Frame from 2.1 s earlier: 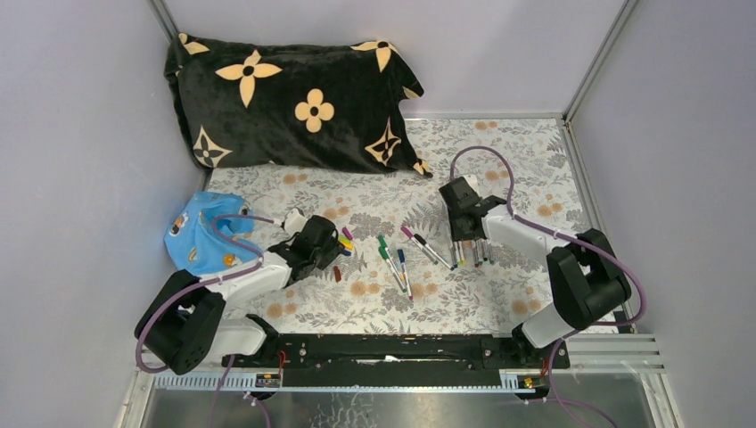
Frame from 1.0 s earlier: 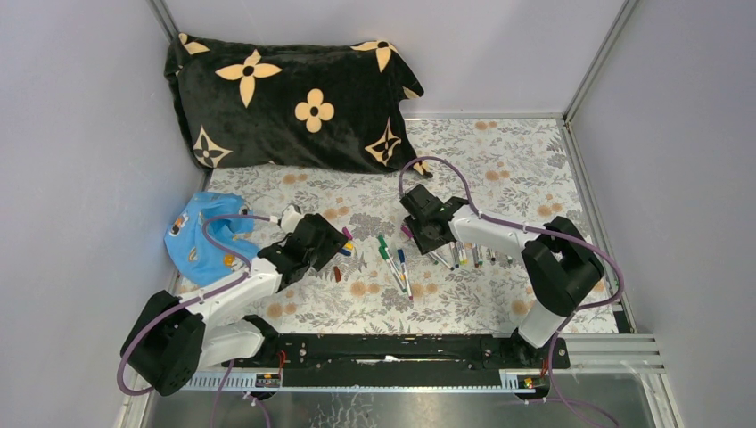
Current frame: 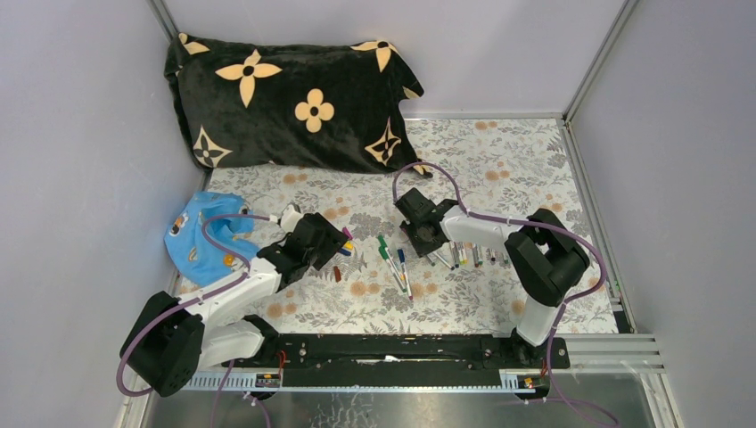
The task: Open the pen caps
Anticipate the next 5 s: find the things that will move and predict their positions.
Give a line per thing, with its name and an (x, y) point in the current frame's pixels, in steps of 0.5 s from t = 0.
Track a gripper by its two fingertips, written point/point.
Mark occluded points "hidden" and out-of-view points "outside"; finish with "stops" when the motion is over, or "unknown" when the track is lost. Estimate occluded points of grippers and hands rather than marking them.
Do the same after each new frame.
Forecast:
white pen with magenta ink: (421, 248) (417, 250) (409, 252) (396, 255) (393, 257) (393, 257) (393, 256) (393, 255) (399, 262) (425, 273) (456, 246)
magenta pen cap: hidden hidden hidden (382, 236) (378, 240) (378, 240) (376, 239) (376, 239) (378, 233) (357, 220) (339, 251)
robot's left gripper: (332, 251)/(346, 236) (332, 251)/(346, 236) (348, 243)/(362, 229) (363, 242)/(376, 229) (373, 241)/(381, 230) (377, 238)/(377, 238) (379, 238)/(379, 238) (382, 236)/(382, 236) (380, 231)/(380, 231) (355, 213)/(355, 213) (334, 246)/(336, 244)
robot's right gripper: (419, 254)/(427, 250) (420, 254)/(425, 251) (409, 254)/(414, 251) (396, 265)/(401, 261) (390, 268)/(396, 264) (389, 266)/(394, 262) (386, 266)/(394, 261) (386, 261)/(392, 257) (390, 261)/(393, 259) (418, 269)/(422, 267) (454, 240)/(458, 239)

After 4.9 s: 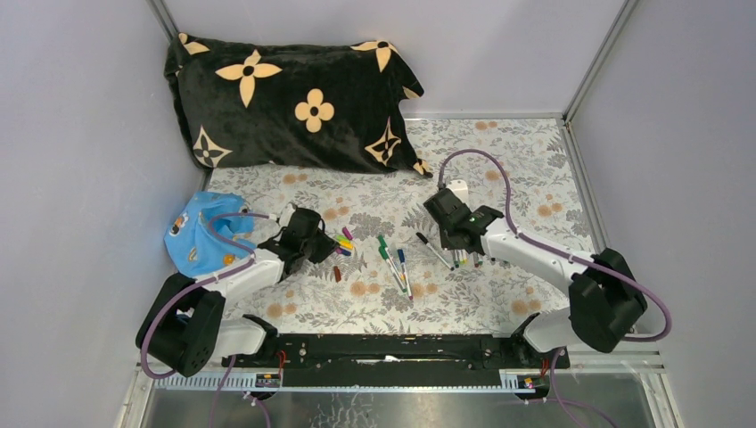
white pen with black ink: (436, 252) (436, 252) (436, 252) (436, 252) (436, 252) (435, 253) (431, 256) (414, 258) (399, 261) stops
black pen cap: (421, 238) (421, 238) (421, 238) (421, 238) (421, 238) hidden hidden (393, 238) (384, 238) stops
robot's left gripper: (335, 245)/(337, 243) (329, 252)/(336, 245) (327, 249)/(338, 237) (326, 248)/(338, 235) (328, 245)/(339, 232) (329, 244)/(340, 231) (330, 244)/(340, 231) (350, 244)/(362, 230) (372, 242)/(385, 229) (379, 240)/(385, 234) (382, 237)/(383, 236)
robot's right gripper: (450, 239)/(454, 239) (465, 240)/(469, 240) (461, 241)/(478, 239) (454, 230)/(472, 226) (429, 250)/(446, 242) (427, 259)/(442, 251) (433, 257)/(437, 255) (420, 257)/(423, 256) (396, 265)/(399, 263) stops

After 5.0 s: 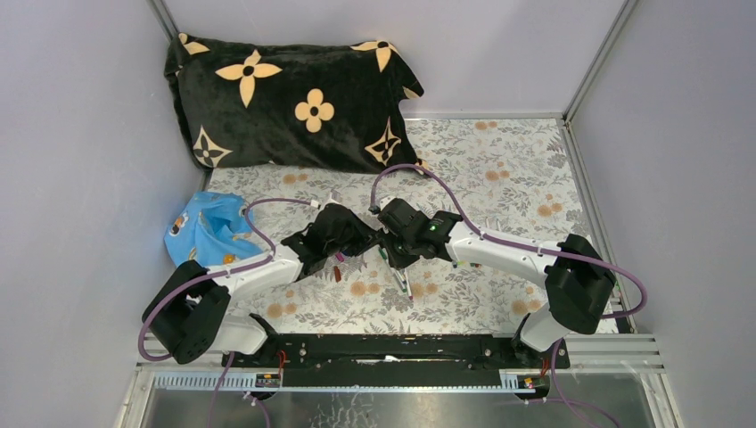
white pen with black ink: (397, 261) (399, 260) (400, 259) (404, 258) (424, 275) (434, 274) (440, 260) (444, 252) stops
black pen cap: (380, 238) (382, 237) (384, 235) (391, 232) (369, 224) (363, 228) (363, 237) stops
robot's left gripper: (382, 237)/(383, 236) (386, 235)/(387, 234) (385, 231)/(386, 230) (390, 228)/(391, 226) (364, 214)/(365, 213) (358, 223)/(359, 221) (352, 242)/(359, 234) (349, 245)/(362, 232) (348, 242)/(361, 228) stops
robot's right gripper: (390, 264)/(395, 261) (390, 261)/(395, 257) (392, 259)/(396, 257) (398, 258)/(401, 256) (419, 274)/(423, 272) (428, 269)/(432, 267) (437, 249)/(441, 248) (438, 250)/(443, 249) (433, 250)/(451, 246) (425, 240)/(446, 234) (407, 267)/(427, 258)

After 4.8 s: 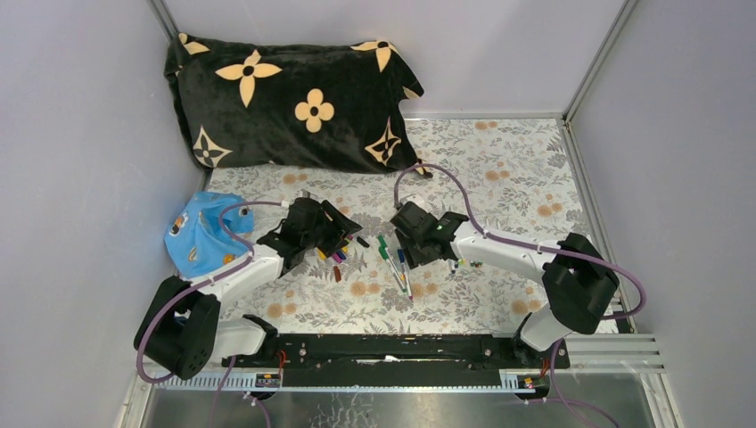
robot's left gripper: (347, 240)/(360, 226) (348, 241)/(361, 227) (349, 241)/(361, 227) (349, 241)/(361, 226) (351, 242)/(363, 228) (367, 248)/(379, 235) (376, 245)/(390, 232) (380, 246)/(393, 234) (387, 250)/(393, 244) stops
robot's right gripper: (411, 261)/(431, 252) (404, 271)/(423, 262) (400, 272)/(419, 263) (403, 273)/(416, 267) (409, 273)/(412, 272) (405, 267)/(408, 265) (401, 270)/(404, 268) (394, 269)/(397, 267) (391, 264)/(394, 262) stops

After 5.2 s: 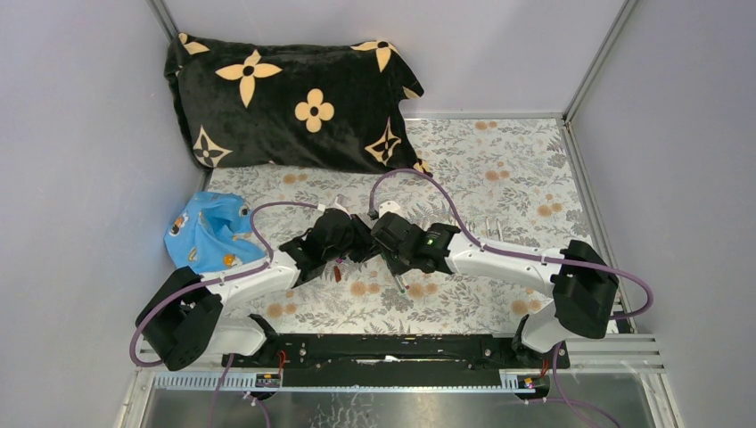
white pen with red end: (393, 268) (406, 274) (427, 275) (438, 259) stops
blue pen cap: hidden hidden (360, 235) (351, 250) (352, 251) (352, 251) (352, 251) (352, 251) (352, 251) (352, 251) hidden
robot's left gripper: (389, 245)/(391, 243) (368, 220)/(370, 219) (355, 240)/(356, 239) (347, 249)/(351, 246) (345, 249)/(352, 244) (343, 244)/(354, 234) (342, 244)/(353, 233) (341, 248)/(352, 237) (340, 248)/(351, 237) (344, 251)/(355, 240) (365, 249)/(376, 237)
robot's right gripper: (390, 264)/(394, 262) (408, 284)/(412, 282) (422, 262)/(426, 261) (432, 255)/(436, 254) (429, 253)/(443, 249) (420, 247)/(437, 241) (396, 264)/(411, 256) (392, 268)/(406, 260) (391, 269)/(404, 262) (396, 267)/(399, 265) (387, 268)/(389, 266)

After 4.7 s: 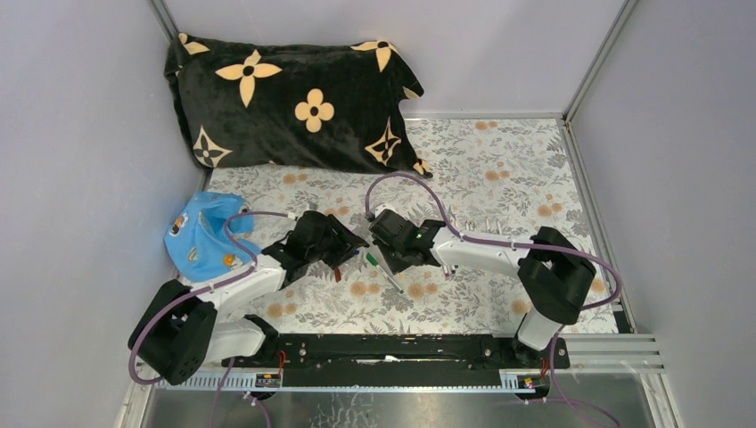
white pen with yellow end: (389, 254) (382, 264) (385, 265) (387, 267) (402, 283) (417, 281) (425, 263) (434, 261) stops
green pen cap: hidden hidden hidden (370, 245) (356, 235) (341, 243) (346, 250) (352, 261) stops
robot's left gripper: (354, 253)/(365, 241) (367, 247)/(377, 236) (370, 241)/(370, 241) (366, 240)/(367, 239) (347, 222)/(347, 222) (341, 238)/(342, 238) (336, 249)/(340, 245) (336, 252)/(344, 245) (335, 247)/(345, 236) stops
robot's right gripper: (392, 265)/(395, 263) (384, 269)/(387, 268) (381, 271)/(384, 269) (380, 272)/(383, 271) (401, 294)/(404, 293) (419, 278)/(423, 277) (434, 266)/(438, 265) (428, 262)/(447, 257) (402, 267)/(421, 256) (391, 283)/(408, 270) (390, 281)/(395, 277)

